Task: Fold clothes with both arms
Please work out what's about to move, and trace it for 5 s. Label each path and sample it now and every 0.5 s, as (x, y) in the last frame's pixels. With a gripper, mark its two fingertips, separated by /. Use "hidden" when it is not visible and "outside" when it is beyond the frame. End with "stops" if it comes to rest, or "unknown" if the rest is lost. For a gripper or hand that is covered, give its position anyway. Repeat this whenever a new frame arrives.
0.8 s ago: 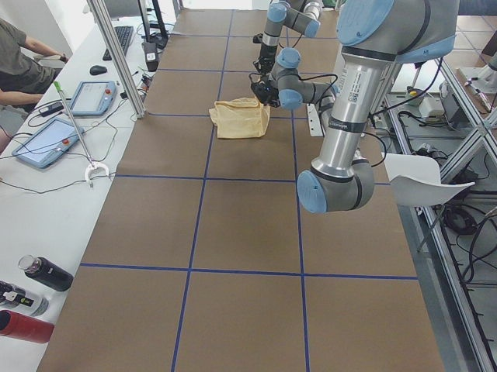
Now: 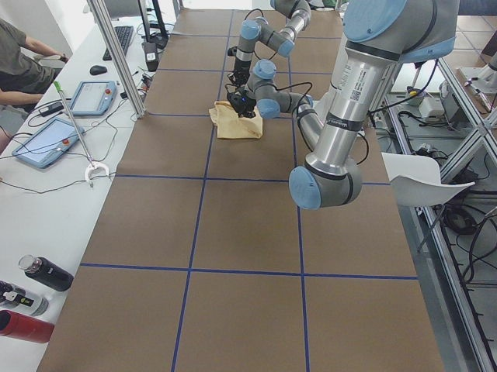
robot's left gripper: (240, 116)/(240, 116) (223, 126)/(222, 125) (207, 140)/(203, 131) (203, 135)/(199, 125) (203, 141)/(203, 126) (192, 174)/(201, 156) (178, 213)/(194, 195) (178, 224)/(196, 204) (181, 223)/(199, 204) (183, 227)/(200, 207) (188, 229)/(203, 206)
robot's right gripper: (237, 91)/(238, 91) (225, 96)/(226, 96) (203, 97)/(211, 95) (198, 86)/(211, 82) (201, 60)/(211, 54) (213, 29)/(218, 23) (224, 6)/outside (229, 5)/outside (230, 5)/outside (230, 6)/outside (234, 7)/(233, 0)

